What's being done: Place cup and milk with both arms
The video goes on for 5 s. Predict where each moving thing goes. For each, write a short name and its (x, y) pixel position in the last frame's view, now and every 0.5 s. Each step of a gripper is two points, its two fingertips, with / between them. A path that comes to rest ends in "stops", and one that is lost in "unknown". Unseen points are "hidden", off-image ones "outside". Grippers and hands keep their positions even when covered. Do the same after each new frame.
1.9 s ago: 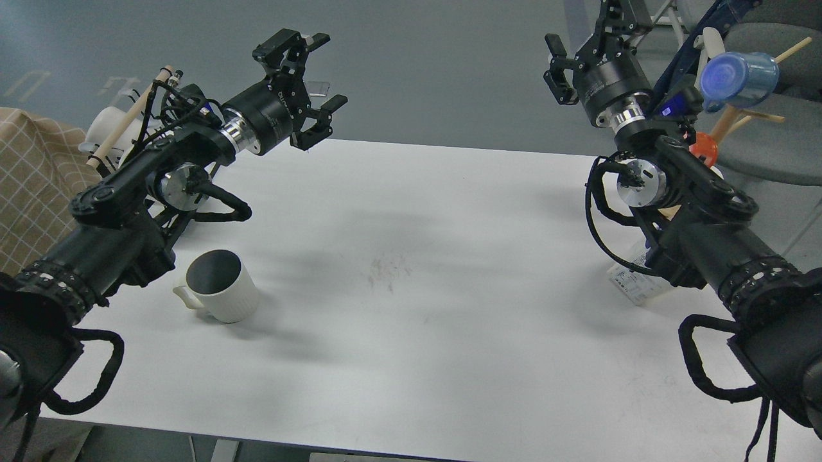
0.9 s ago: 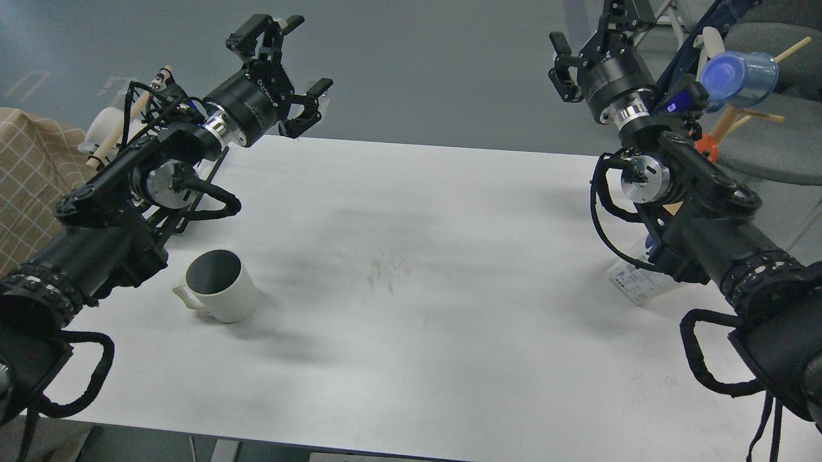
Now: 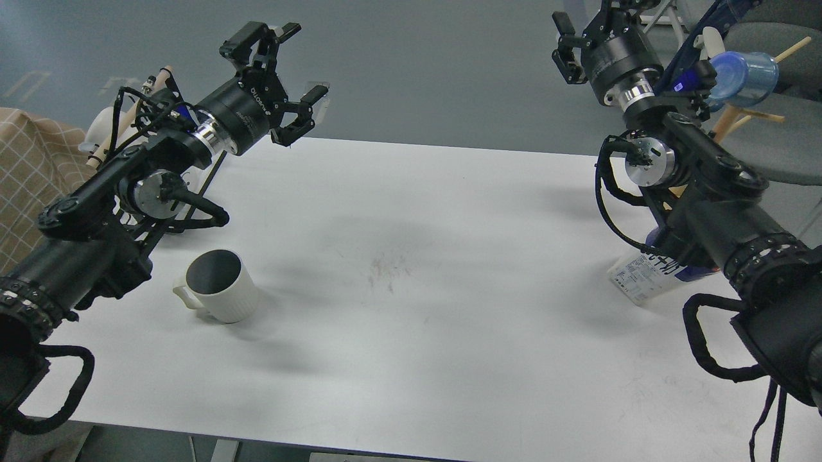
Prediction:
white mug with dark interior: (220, 285) (220, 285) (220, 285) (220, 285) (220, 285) (220, 285) (240, 277) (336, 237) (419, 246) (435, 260) (430, 265)
robot's left gripper: (298, 30)/(323, 87) (312, 121)/(287, 146) (237, 236)/(198, 211) (218, 259)/(179, 234) (226, 275)/(190, 254) (212, 270)/(212, 270) (215, 264)/(215, 264) (305, 215)/(305, 215) (429, 219)/(429, 219) (441, 231)/(441, 231) (424, 240)/(424, 240)
robot's right gripper: outside/(564, 12) outside/(538, 21) outside/(529, 32) outside/(529, 32) outside/(529, 32) outside/(529, 32) outside/(529, 32) outside outside outside outside

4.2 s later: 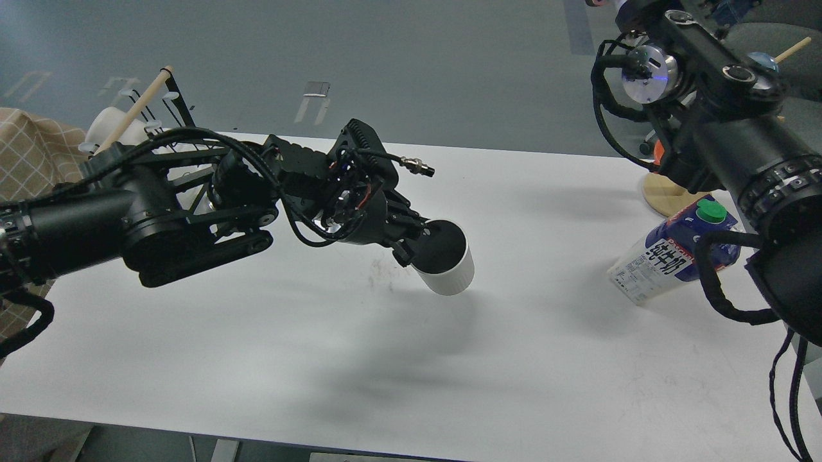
white mug with dark interior: (439, 257) (434, 261) (428, 266) (423, 273) stops
robot's left gripper: (436, 232)/(436, 232) (430, 234)/(430, 234) (424, 243)/(424, 243) (426, 264)/(410, 236) (445, 236)/(418, 197) (423, 16)/(386, 37) outside outside/(288, 8) outside/(302, 22) outside/(304, 32) outside/(303, 37)
robot's right gripper: outside outside outside outside outside outside outside (746, 138)/(799, 113) (733, 249)/(783, 214) (715, 258)/(762, 226) (684, 265)/(723, 240)

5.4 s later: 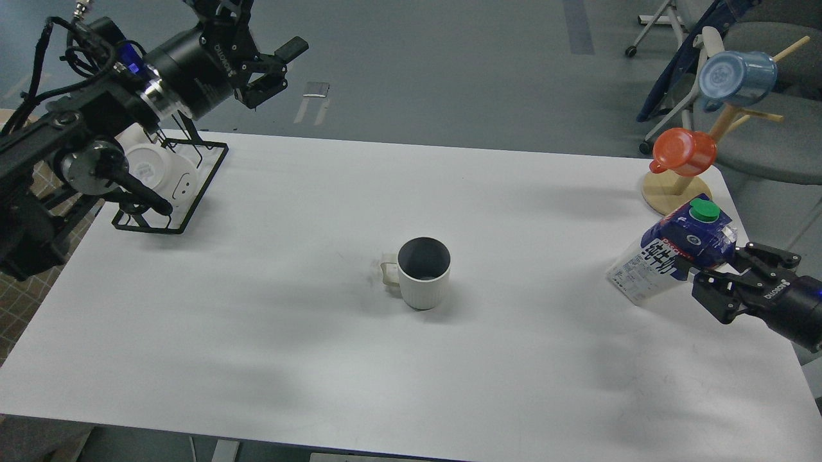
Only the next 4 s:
blue and white milk carton with green cap: (673, 250) (650, 199) (551, 202) (497, 210) (489, 224) stops
robot's left gripper: outside/(302, 40) outside/(299, 38) outside/(299, 34) outside/(301, 40) outside/(300, 41) outside/(300, 40) outside/(296, 37) outside/(295, 39) outside/(280, 28)
robot's right gripper: (691, 257)/(691, 257) (674, 200)/(674, 200) (566, 195)/(566, 195) (514, 213)/(514, 213) (505, 227)/(505, 227) (496, 243)/(517, 216) (510, 244)/(535, 211) (593, 220)/(620, 192) outside

